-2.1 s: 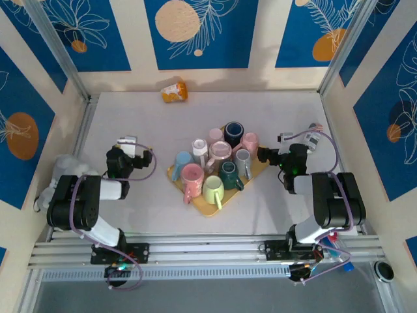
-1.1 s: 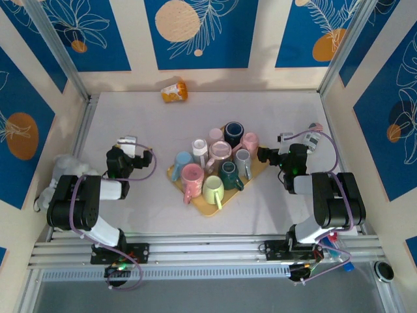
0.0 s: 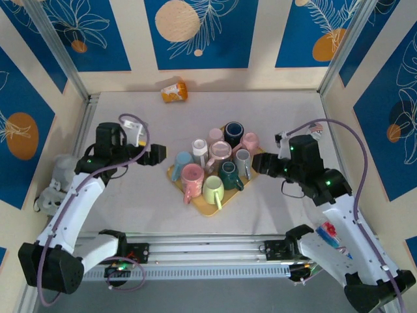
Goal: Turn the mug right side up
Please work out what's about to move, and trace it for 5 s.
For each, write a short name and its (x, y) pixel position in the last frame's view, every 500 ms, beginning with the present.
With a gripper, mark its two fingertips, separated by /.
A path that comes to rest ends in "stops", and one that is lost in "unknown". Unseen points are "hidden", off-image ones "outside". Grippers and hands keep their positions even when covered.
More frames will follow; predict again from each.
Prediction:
light green mug: (213, 191) (213, 191) (213, 191) (213, 191) (213, 191) (213, 191) (215, 190) (215, 173) (212, 146) (209, 118) (205, 108)
robot's left gripper: (147, 145)/(166, 149) (165, 168)/(179, 169) (167, 176)/(181, 172) (168, 176)/(181, 172) (168, 176)/(181, 172) (167, 177)/(180, 173) (167, 177)/(180, 172) (167, 169)/(179, 165) (176, 156)/(182, 149) (185, 144)/(185, 133) (193, 132)/(189, 120)
robot's right gripper: (254, 159)/(267, 160) (230, 197)/(240, 196) (215, 201)/(223, 201) (213, 199)/(221, 198) (214, 201)/(222, 200) (215, 201)/(219, 200) (217, 199)/(220, 198) (221, 191)/(224, 190) (225, 149)/(227, 150) (209, 126)/(211, 127) (202, 119)/(203, 120)

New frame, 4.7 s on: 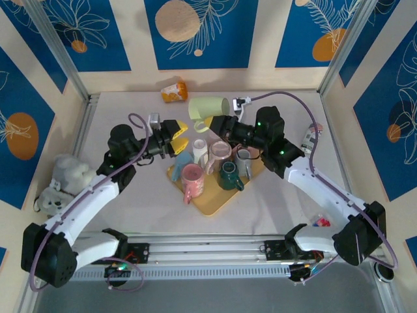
light green mug: (208, 110) (203, 107) (202, 104) (200, 103) (195, 108) (190, 114) (183, 118) (168, 116) (153, 115) (145, 112) (146, 110)
robot's left gripper: (188, 139)/(187, 127) (195, 130)/(191, 119) (197, 125)/(195, 119) (197, 119)/(196, 116) (198, 119)/(197, 117) (194, 123)/(195, 121) (178, 129)/(180, 130) (156, 113)/(159, 113) (140, 116)/(142, 116) (142, 114)/(145, 114) (145, 118)/(147, 117)
robot's right gripper: (206, 122)/(207, 123) (201, 118)/(202, 119) (200, 117)/(200, 118) (197, 116)/(198, 117) (202, 119)/(208, 126) (222, 133)/(232, 136) (223, 143)/(234, 142) (212, 144)/(222, 141) (209, 132)/(219, 130) stops

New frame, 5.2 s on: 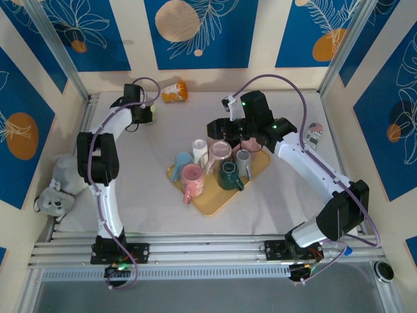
dark green mug: (229, 176) (229, 176) (229, 176) (229, 176) (229, 176) (229, 176) (228, 176) (227, 176) (228, 175) (226, 175) (226, 160)
robot's left gripper: (145, 117)/(148, 117) (139, 122)/(150, 121) (147, 131)/(157, 131) (181, 157)/(187, 160) (184, 156)/(190, 159) (184, 156)/(190, 159) (185, 157)/(190, 159) (185, 156)/(191, 158) (185, 156)/(191, 158) (185, 156)/(191, 157) (184, 153)/(189, 153)
robot's right gripper: (207, 130)/(217, 129) (209, 129)/(220, 129) (225, 144)/(237, 144) (240, 174)/(251, 173) (236, 184)/(245, 181) (234, 184)/(242, 180) (231, 183)/(238, 180) (232, 188)/(238, 185) (234, 186)/(237, 185) (234, 187)/(237, 185) (234, 182)/(237, 180)

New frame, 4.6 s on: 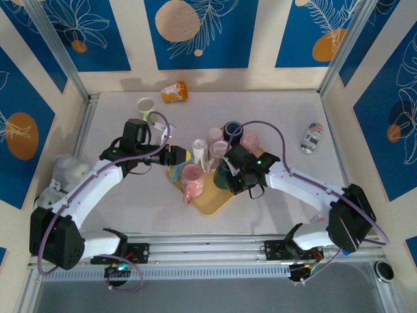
dark green mug: (226, 175) (226, 156) (226, 137) (228, 117) (229, 102) (229, 102) (229, 102) (224, 104) (224, 104) (219, 106) (203, 100)
robot's left gripper: (185, 156)/(191, 156) (184, 151)/(189, 150) (187, 139)/(190, 135) (201, 132)/(201, 126) (213, 126)/(211, 119) (213, 122)/(211, 116) (212, 122)/(211, 117) (214, 124)/(213, 120) (214, 122)/(214, 122) (210, 123)/(210, 123) (185, 111)/(186, 110)
robot's right gripper: (233, 186)/(236, 184) (234, 178)/(237, 177) (225, 148)/(227, 148) (220, 129)/(222, 129) (222, 118)/(224, 118) (223, 120)/(224, 121) (221, 117)/(222, 119) (215, 119)/(216, 120) (215, 119)/(216, 121) (214, 119)/(217, 124) (227, 126)/(234, 128)

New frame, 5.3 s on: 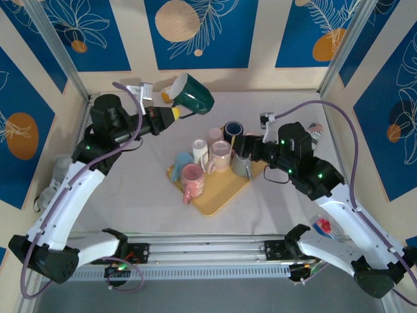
dark green mug: (192, 95) (175, 109) (169, 108) stops
robot's left gripper: (177, 110)/(177, 110) (164, 119)/(165, 119) (160, 116)/(161, 117) (162, 114)/(164, 114) (164, 118)/(165, 118) (165, 116)/(166, 116) (156, 106)/(167, 106) (160, 125)/(171, 126) (169, 148)/(178, 150) (172, 153)/(180, 155) (172, 150)/(181, 153)
robot's right gripper: (233, 138)/(244, 138) (235, 148)/(246, 146) (230, 150)/(241, 148) (230, 149)/(241, 148) (231, 149)/(241, 147) (231, 149)/(241, 148) (234, 148)/(246, 148) (248, 162)/(262, 163) (247, 167)/(257, 166) (244, 168)/(253, 166) (243, 173)/(251, 170)

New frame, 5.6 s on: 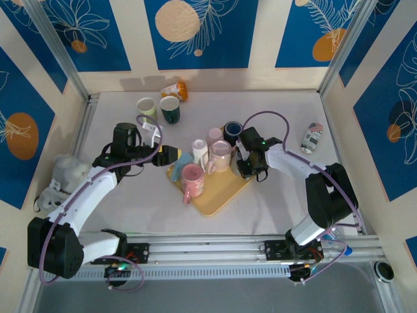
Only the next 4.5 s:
gray mug: (242, 163) (238, 149) (235, 134) (231, 120) (226, 114) (221, 109) (219, 104) (221, 100) (222, 104) (222, 109)
robot's left gripper: (173, 150)/(181, 152) (174, 150)/(182, 152) (178, 143)/(184, 142) (193, 134)/(193, 131) (203, 131)/(202, 125) (208, 128)/(206, 121) (213, 126)/(211, 120) (215, 117)/(214, 114) (216, 117)/(215, 115) (213, 120)/(213, 120)
robot's right gripper: (244, 172)/(247, 172) (244, 173)/(247, 172) (238, 160)/(241, 160) (230, 134)/(232, 134) (226, 123)/(227, 124) (219, 121)/(220, 121) (213, 121)/(214, 121) (215, 115)/(216, 116) (216, 118)/(219, 119) (228, 127)/(234, 128)

